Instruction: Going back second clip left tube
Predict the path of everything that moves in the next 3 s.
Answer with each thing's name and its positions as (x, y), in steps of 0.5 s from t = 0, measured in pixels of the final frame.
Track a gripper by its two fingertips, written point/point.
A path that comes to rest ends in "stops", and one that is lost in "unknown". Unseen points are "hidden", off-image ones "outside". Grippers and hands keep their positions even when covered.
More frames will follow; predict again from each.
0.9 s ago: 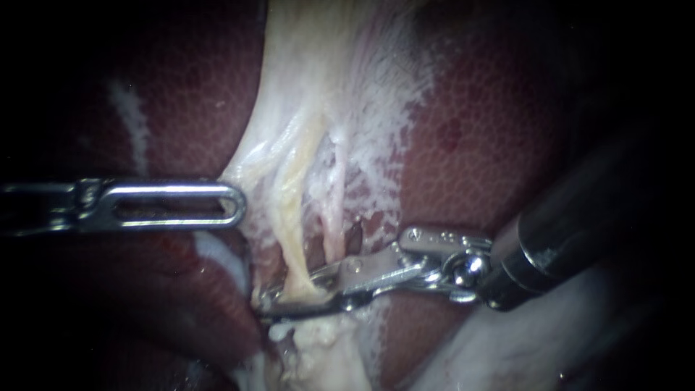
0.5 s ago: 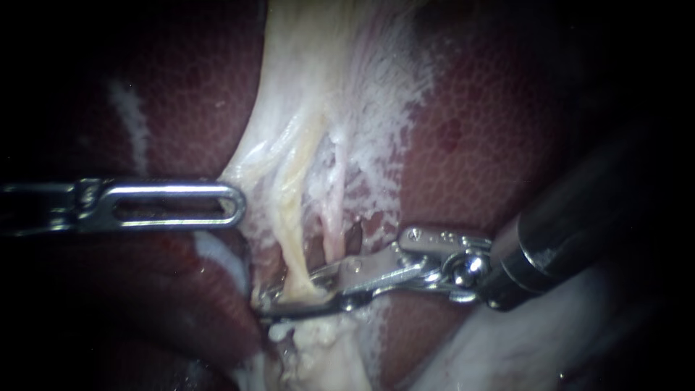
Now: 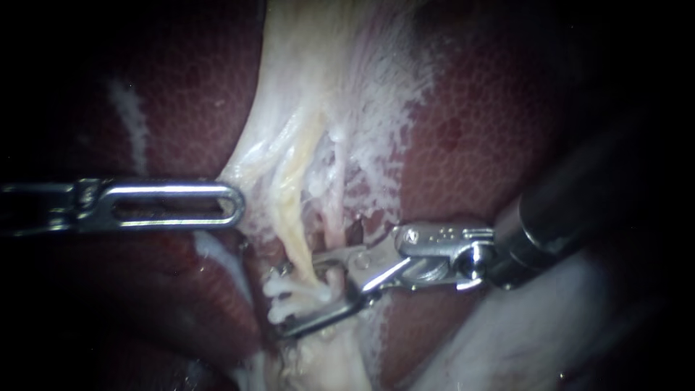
pale gallbladder tissue with yellow duct: (298, 161) (296, 161) (297, 162) (300, 162) (303, 163) (308, 163) (314, 164)
left gripper: (243, 203)/(239, 209) (242, 203)/(238, 209) (242, 203)/(238, 209) (246, 205)/(242, 210) (254, 208)/(249, 214) (264, 212)/(260, 218) (283, 218)/(279, 224)
right gripper: (270, 270)/(279, 333) (276, 256)/(282, 324) (327, 247)/(337, 317) (364, 230)/(376, 302) (392, 208)/(404, 283) (415, 190)/(427, 267) (418, 190)/(430, 268)

